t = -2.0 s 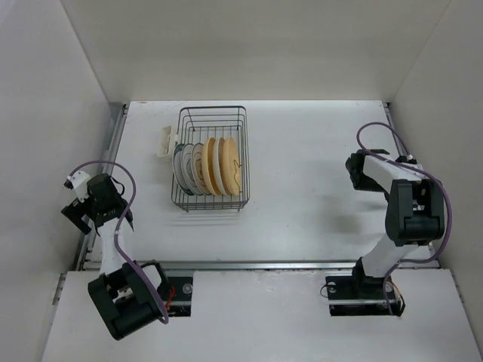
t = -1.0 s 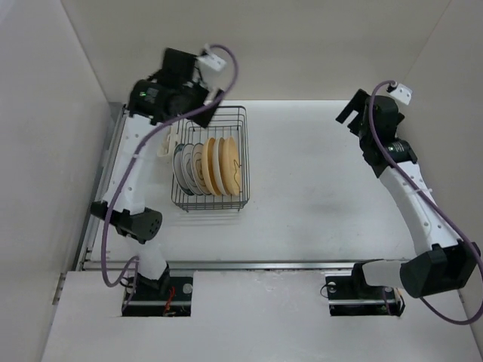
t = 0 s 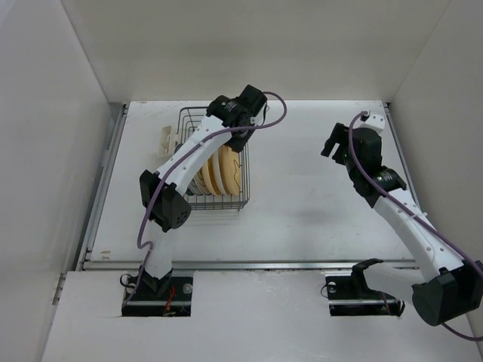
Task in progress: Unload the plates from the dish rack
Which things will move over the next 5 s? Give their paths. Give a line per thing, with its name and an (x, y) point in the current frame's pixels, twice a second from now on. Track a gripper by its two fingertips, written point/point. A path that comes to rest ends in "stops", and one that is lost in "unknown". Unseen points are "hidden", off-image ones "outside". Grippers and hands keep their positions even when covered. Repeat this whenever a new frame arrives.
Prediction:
yellow plate: (231, 166) (231, 166) (234, 155) (240, 136) (254, 136) (259, 138) (313, 134) (321, 155) stops
cream plate: (220, 167) (220, 167) (220, 169) (222, 169) (222, 169) (222, 169) (222, 169) (222, 169) (222, 169) (222, 169) (228, 155)
robot's left gripper: (227, 145)/(233, 149) (224, 146)/(228, 149) (222, 141)/(224, 143) (221, 109)/(223, 111) (232, 113)/(234, 114) (229, 120)/(246, 127) (180, 123)/(211, 130) (151, 180)/(173, 181) (147, 180)/(170, 180) (143, 178)/(168, 178) (142, 179)/(167, 179)
robot's right gripper: (327, 141)/(351, 149) (331, 143)/(354, 150) (329, 145)/(352, 152) (304, 147)/(328, 149) (274, 143)/(293, 141) (284, 141)/(284, 141) (337, 148)/(337, 148) (336, 170)/(343, 178) (302, 142)/(326, 152) (216, 171)/(232, 165) (212, 173)/(212, 173)

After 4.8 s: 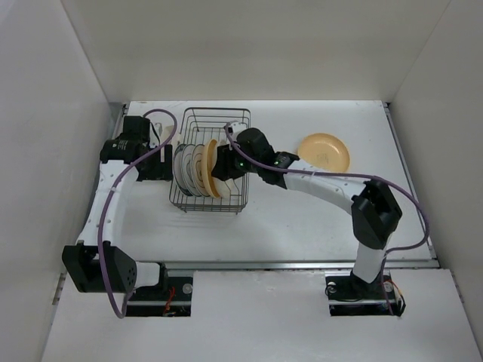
cream plate: (222, 169) (239, 131) (262, 110) (269, 160) (263, 165) (261, 168) (260, 168) (255, 165) (254, 165) (255, 162) (282, 155)
robot's left gripper: (143, 179)/(167, 179) (142, 178)/(167, 178) (148, 150)/(176, 151) (203, 148)/(226, 158) (218, 148)/(240, 161) (235, 158)/(237, 159) (235, 156)/(237, 157) (231, 156)/(233, 156) (228, 154)/(230, 155) (228, 153)/(229, 154) (213, 147)/(238, 155)
robot's right gripper: (212, 173)/(220, 170) (213, 161)/(213, 161) (243, 134)/(243, 134) (255, 185)/(256, 185) (252, 193)/(252, 192) (250, 193)/(250, 193) (248, 194)/(250, 191) (240, 188)/(266, 174) (285, 146)/(305, 149) (278, 167)/(280, 167) (307, 154)/(307, 154)

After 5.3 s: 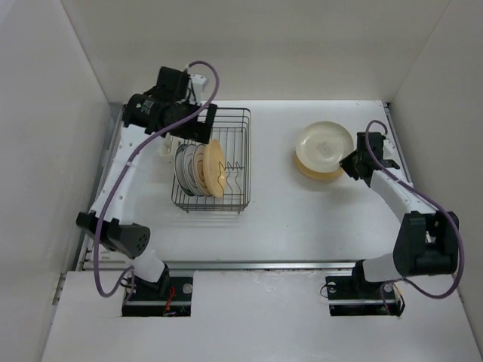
cream plate: (325, 147) (319, 158) (318, 158) (318, 158) (318, 158) (318, 158) (318, 158) (318, 158) (318, 158) (318, 158) hidden
yellow plate: (214, 168) (214, 168) (214, 168) (213, 170) (217, 158) (234, 131) (252, 145) (284, 143) (316, 143) (321, 158) (321, 160)
robot's left gripper: (176, 129)/(207, 138) (148, 156)/(179, 159) (192, 143)/(218, 154) (204, 151)/(207, 153) (199, 138)/(201, 139) (209, 111)/(212, 112) (229, 129)/(231, 130) (217, 126)/(244, 137) (182, 126)/(213, 136) (182, 134)/(212, 146) (184, 139)/(213, 151)
robot's right gripper: (342, 165)/(342, 165) (336, 166)/(346, 176) (335, 158)/(353, 174) (336, 159)/(355, 175) (338, 156)/(358, 171) (307, 143)/(328, 146) (279, 151)/(290, 151) (278, 153)/(279, 153) (336, 154)/(338, 156) (332, 157)/(345, 171) (330, 161)/(351, 174)

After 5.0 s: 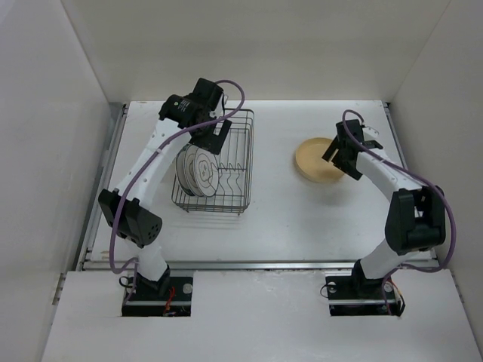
white patterned plate with thin dark rim: (205, 170) (205, 170) (205, 170) (205, 170) (205, 169) (221, 148) (251, 159) (284, 203) (285, 207) stops
white patterned plate with thin dark rim: (196, 170) (196, 170) (196, 170) (196, 170) (196, 170) (196, 170) (196, 170) (195, 170) (186, 167) (187, 167) (200, 170)
wire dish rack: (214, 160) (214, 160) (214, 160) (214, 160) (214, 160) (214, 161) (214, 161) (213, 160) (204, 156) (204, 156) (215, 160)
robot's left gripper: (184, 139)/(213, 151) (194, 151)/(208, 159) (195, 155)/(205, 161) (194, 158)/(197, 159) (197, 163)/(199, 164) (197, 137)/(199, 138) (260, 170)/(262, 171) (271, 190)/(276, 192) (261, 189)/(273, 197) (205, 127)/(231, 139) (196, 144)/(219, 154)
robot's right gripper: (330, 161)/(351, 174) (337, 152)/(357, 166) (337, 157)/(359, 171) (340, 154)/(361, 168) (342, 153)/(364, 167) (342, 152)/(364, 166) (341, 153)/(363, 166) (342, 156)/(364, 170) stops

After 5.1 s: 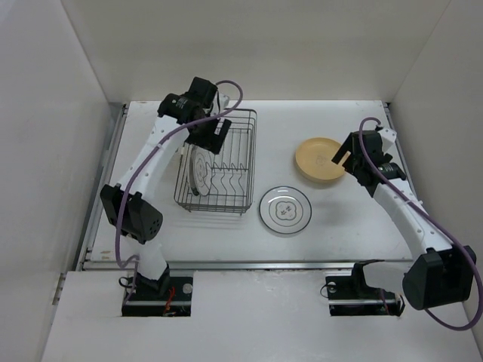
white patterned plate with thin dark rim: (202, 170) (202, 171) (200, 171) (200, 171) (200, 171) (200, 171) (201, 169) (204, 150) (247, 152) (281, 187) (286, 206)
robot's left gripper: (193, 143)/(216, 152) (187, 147)/(208, 153) (190, 149)/(209, 156) (193, 156)/(210, 163) (189, 145)/(208, 153) (185, 152)/(202, 158) (195, 165)/(198, 165) (194, 145)/(196, 145) (235, 132)/(237, 132) (273, 183)/(275, 183) (266, 189)/(280, 200)

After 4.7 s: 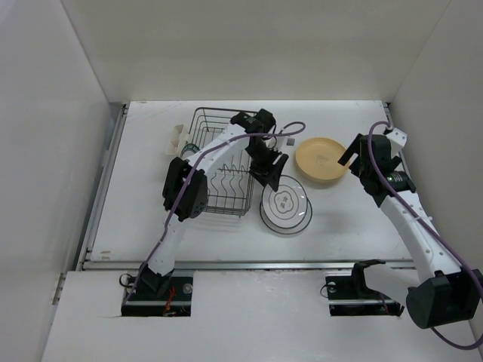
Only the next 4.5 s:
white plate with green lettered rim: (192, 170) (191, 169) (190, 169) (190, 161) (190, 141) (251, 161) (278, 198) (286, 210) stops
robot's left gripper: (268, 187)/(277, 191) (257, 172)/(276, 190) (174, 131)/(203, 143) (178, 159)/(180, 159) (175, 137)/(177, 138) (232, 137)/(233, 137) (269, 186)/(275, 190) (262, 178)/(280, 195) (137, 126)/(170, 124) (84, 166)/(115, 153)
robot's right gripper: (348, 157)/(371, 171) (348, 157)/(371, 171) (344, 157)/(368, 171) (344, 159)/(367, 173) (344, 159)/(367, 173) (344, 159)/(367, 173) (345, 160)/(368, 174) (344, 161)/(368, 174) (356, 161)/(380, 177) (383, 152)/(402, 174)

